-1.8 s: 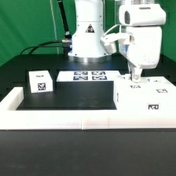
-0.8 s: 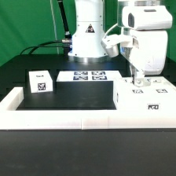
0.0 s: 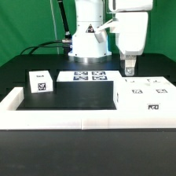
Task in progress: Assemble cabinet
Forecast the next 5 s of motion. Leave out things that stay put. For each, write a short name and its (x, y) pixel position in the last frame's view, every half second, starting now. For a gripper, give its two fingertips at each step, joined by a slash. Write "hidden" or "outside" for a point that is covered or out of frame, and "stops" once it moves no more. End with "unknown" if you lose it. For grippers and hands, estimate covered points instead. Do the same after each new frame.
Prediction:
white cabinet door: (133, 86) (133, 86) (133, 86) (133, 86) (133, 86) (133, 86) (133, 86) (133, 86) (133, 86) (133, 86) (127, 85)
white cabinet body: (145, 95) (145, 95) (145, 95) (145, 95) (145, 95) (145, 95) (145, 95) (145, 95) (145, 95) (145, 95) (139, 93)
gripper: (128, 73)/(124, 68) (132, 69)/(132, 65) (130, 70)/(134, 66) (118, 71)/(139, 68) (117, 72)/(145, 67) (122, 80)/(151, 76) (121, 83)/(150, 79) (121, 91)/(151, 87) (118, 94)/(148, 91) (122, 94)/(140, 92) (132, 95)/(133, 95)

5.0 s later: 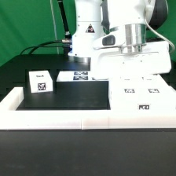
white cabinet door: (127, 85) (129, 81) (130, 78) (133, 75) (135, 75) (137, 75) (137, 74) (137, 74) (137, 73) (138, 74) (138, 74)
white cabinet body: (139, 93) (140, 89) (142, 85) (144, 80) (146, 79) (147, 78) (148, 78) (148, 77) (147, 77) (148, 78) (149, 78)
gripper: (132, 95)/(133, 95) (132, 94)/(132, 94) (135, 76)/(135, 76) (139, 55)/(139, 55) (139, 54)/(139, 54) (143, 53)/(143, 53) (138, 47)/(138, 47) (148, 49)/(148, 49) (144, 51)/(144, 51) (140, 47)/(140, 47) (146, 50)/(146, 50)

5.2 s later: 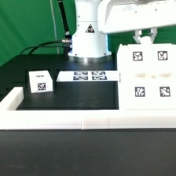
white cabinet door: (139, 74) (139, 79) (139, 87) stops
white cabinet body: (150, 78) (150, 80) (151, 83) stops
gripper: (146, 50)/(146, 50) (147, 44)/(147, 44) (147, 45)/(150, 44) (129, 51)/(152, 49) (75, 57)/(107, 54) (68, 58)/(100, 54) (52, 60)/(81, 56) (29, 64)/(57, 60) (30, 67)/(59, 63) (24, 74)/(52, 70) (23, 80)/(51, 77)

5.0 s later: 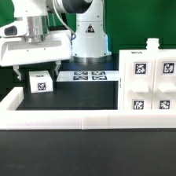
white cabinet top block: (41, 81) (40, 81) (39, 81) (47, 66) (68, 44) (83, 36) (100, 32) (118, 26) (135, 25) (153, 29) (158, 30)
gripper: (23, 80)/(51, 77) (23, 83)/(50, 80) (27, 83)/(46, 81) (32, 67)/(52, 64) (55, 44)/(77, 41) (71, 38)/(94, 35) (84, 32)/(107, 29) (110, 26)/(136, 22) (118, 27)/(144, 23) (141, 33)/(168, 28) (141, 35)/(168, 30)

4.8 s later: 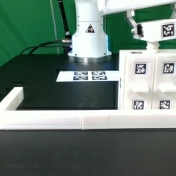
white cabinet top block: (158, 30) (159, 30) (155, 32) (154, 38) (154, 38) (155, 38) (153, 38) (152, 38) stops
gripper: (140, 34)/(168, 29) (142, 34)/(170, 30) (136, 37)/(164, 32) (136, 41)/(163, 37) (136, 41)/(163, 37) (136, 41)/(164, 37) (136, 41)/(164, 37) (139, 41)/(168, 36) (143, 40)/(168, 37) (147, 40)/(165, 37) (152, 38)/(160, 38)

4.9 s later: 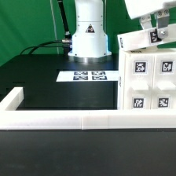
gripper: (150, 39)/(160, 38) (156, 37)/(157, 38) (159, 36)/(154, 39) (162, 27)/(158, 29) (164, 20)/(162, 19) (157, 22)/outside (153, 24)/outside (148, 26)/outside (149, 25)/outside (149, 29)/(174, 22) (147, 37)/(167, 30)

